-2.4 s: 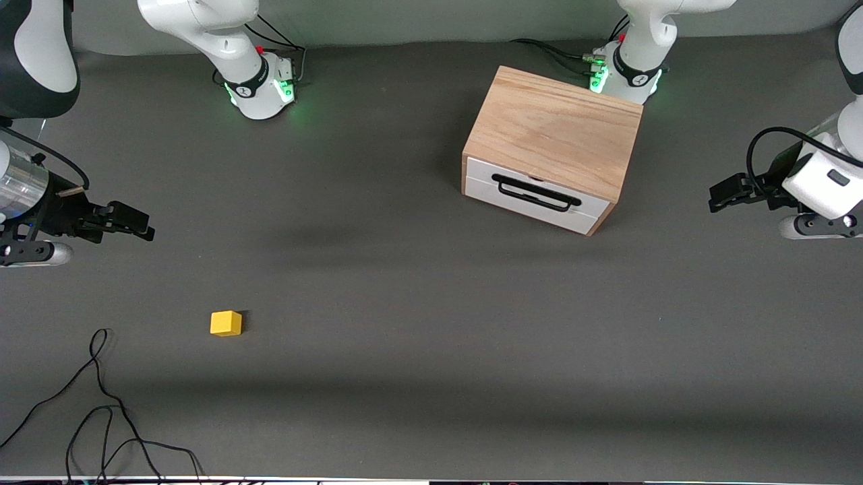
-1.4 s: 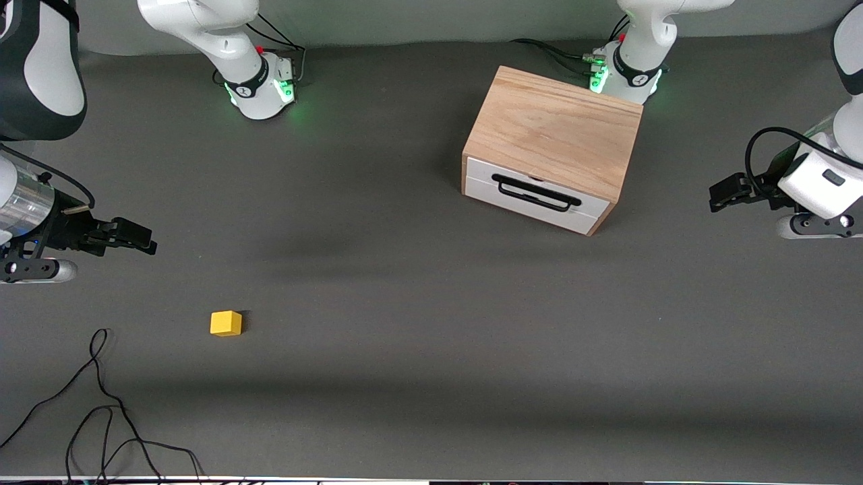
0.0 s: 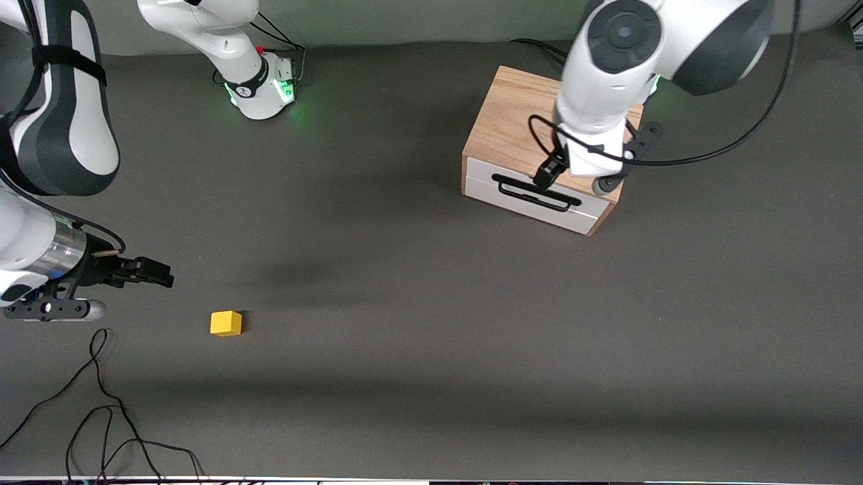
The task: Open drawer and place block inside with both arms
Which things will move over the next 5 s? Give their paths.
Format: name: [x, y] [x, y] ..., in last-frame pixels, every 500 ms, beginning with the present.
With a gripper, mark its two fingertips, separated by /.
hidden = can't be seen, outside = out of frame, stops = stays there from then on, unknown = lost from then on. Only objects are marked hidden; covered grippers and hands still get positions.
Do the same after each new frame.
wooden drawer with white front and black handle: [542, 166] [542, 166] [542, 166] [542, 166] [542, 166] [542, 166] [542, 167] [538, 181] [533, 195] [529, 208] [526, 219]
robot's left gripper: [547, 181]/[578, 145] [528, 184]/[546, 142] [532, 223]/[546, 183] [526, 235]/[539, 197] [526, 232]/[539, 196] [526, 233]/[539, 197] [524, 240]/[537, 204] [514, 258]/[528, 222] [508, 274]/[521, 238] [503, 296]/[516, 259] [496, 323]/[510, 287]
robot's right gripper: [126, 283]/[170, 283] [135, 293]/[179, 293] [142, 299]/[185, 299] [150, 309]/[192, 309] [172, 325]/[211, 326] [194, 327]/[231, 328] [204, 321]/[239, 322] [206, 320]/[241, 321] [208, 322]/[242, 323] [209, 323]/[243, 323] [216, 324]/[238, 324]

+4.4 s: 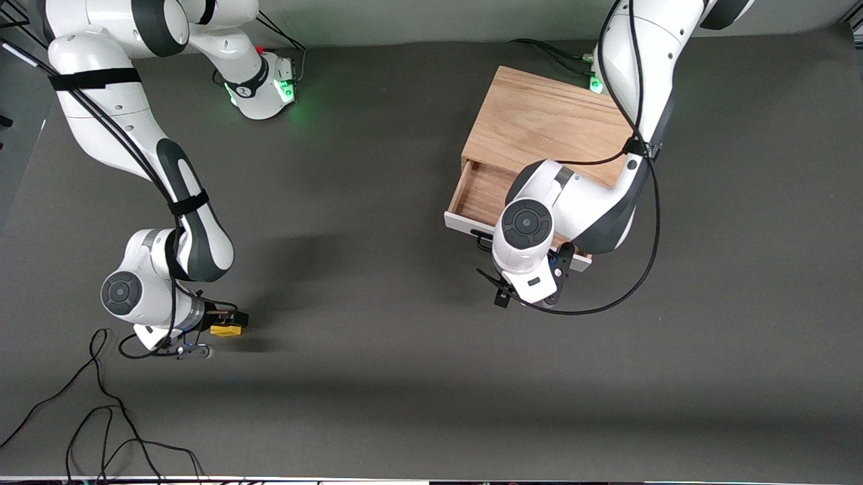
yellow block: [227, 323] [224, 326] [220, 326] [205, 319] [255, 294] [369, 247] hidden hidden hidden [506, 217] [506, 216]
wooden drawer with white front and black handle: [530, 206] [527, 217] [525, 225] stops
robot's left gripper: [503, 295]/[516, 258] [498, 318]/[511, 282] [510, 325]/[526, 287] [623, 277]/[656, 241] [685, 221]/[731, 199] [701, 195]/[752, 189] [702, 194]/[755, 194] [704, 200]/[757, 201] [707, 207]/[761, 208] stops
robot's right gripper: [208, 323]/[243, 323] [214, 323]/[240, 324] [213, 329]/[233, 330] [190, 325]/[213, 325] [234, 294]/[260, 296] [359, 241]/[387, 244] [464, 225]/[490, 227] [498, 214]/[522, 216] [495, 206]/[518, 208] [489, 203]/[521, 207] [484, 205]/[523, 210]

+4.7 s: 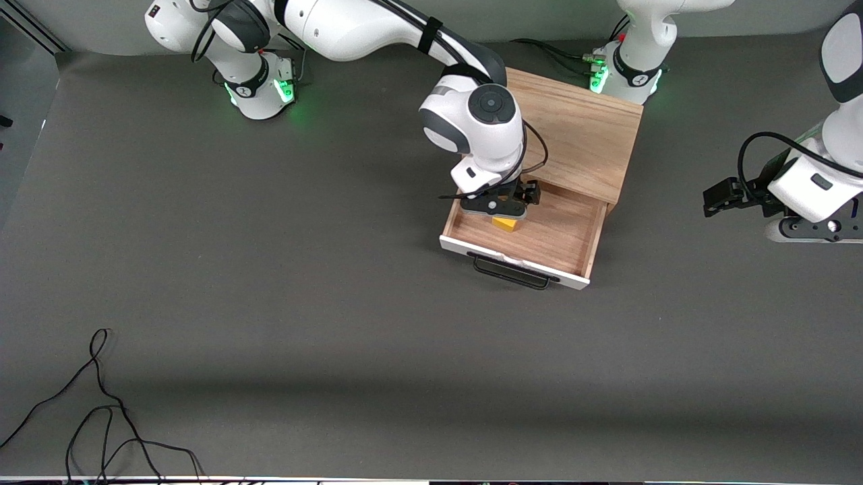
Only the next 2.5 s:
robot's right gripper: [485, 203]/[524, 207] [465, 210]/[506, 218] [356, 237]/[400, 255] [186, 239]/[230, 250] [108, 232]/[152, 241] [106, 235]/[150, 241]

